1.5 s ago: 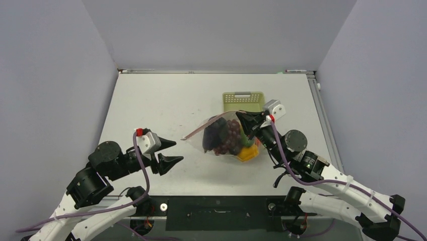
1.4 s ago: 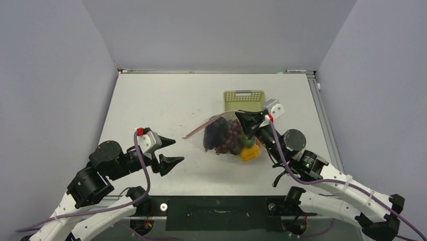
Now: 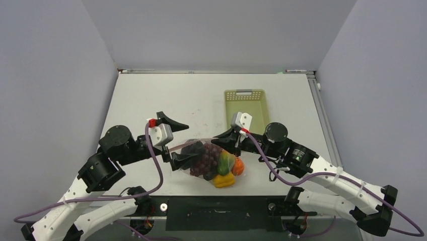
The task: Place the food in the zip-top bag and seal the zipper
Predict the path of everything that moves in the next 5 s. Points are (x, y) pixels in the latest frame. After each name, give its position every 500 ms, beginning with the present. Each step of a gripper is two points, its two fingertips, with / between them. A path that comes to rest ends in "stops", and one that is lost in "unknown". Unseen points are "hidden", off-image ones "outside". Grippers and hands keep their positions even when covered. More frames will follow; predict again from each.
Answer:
clear zip-top bag of toy food: (209, 162) (206, 164) (204, 165) (198, 159) (187, 146) (181, 131) (173, 119) (175, 119) (178, 122) (186, 141) (189, 142)
robot's left gripper: (189, 126)/(199, 153) (200, 135)/(205, 156) (206, 147)/(206, 148) (201, 141)/(202, 142) (191, 123)/(192, 124) (179, 104)/(180, 105) (165, 86)/(165, 87) (189, 100)/(189, 101) (201, 123)/(202, 123) (205, 131)/(213, 140) (205, 135)/(218, 149)
robot's right gripper: (211, 140)/(212, 138) (208, 145)/(208, 143) (208, 145)/(208, 143) (213, 139)/(217, 126) (223, 130)/(235, 114) (224, 134)/(236, 118) (225, 135)/(237, 118) (225, 137)/(237, 120) (225, 138)/(238, 120) (234, 133)/(253, 118) (238, 132)/(260, 122)

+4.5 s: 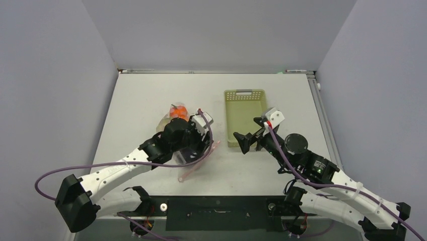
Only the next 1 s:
robot's left gripper: (205, 131)/(213, 140) (205, 135)/(218, 149) (182, 121)/(202, 131)
robot's right gripper: (234, 133)/(254, 118) (238, 132)/(260, 122) (242, 129)/(264, 125)

